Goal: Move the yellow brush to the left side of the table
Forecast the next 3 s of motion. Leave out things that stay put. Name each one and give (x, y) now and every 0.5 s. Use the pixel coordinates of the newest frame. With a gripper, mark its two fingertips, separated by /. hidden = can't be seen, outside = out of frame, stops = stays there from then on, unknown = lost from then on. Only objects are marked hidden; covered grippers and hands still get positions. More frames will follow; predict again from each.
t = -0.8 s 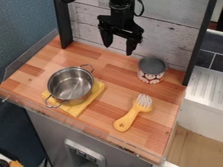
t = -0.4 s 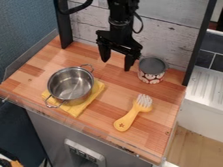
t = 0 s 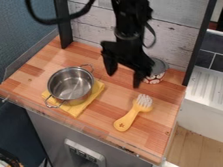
yellow brush: (134, 112) (134, 112) (135, 110) (132, 109) (106, 92) (74, 70) (55, 58)
black robot gripper: (110, 76)/(136, 88) (122, 102)/(145, 118) (126, 111)/(145, 123) (124, 114)/(136, 122) (97, 97)/(108, 103) (66, 75)/(75, 80) (47, 61)/(56, 66)

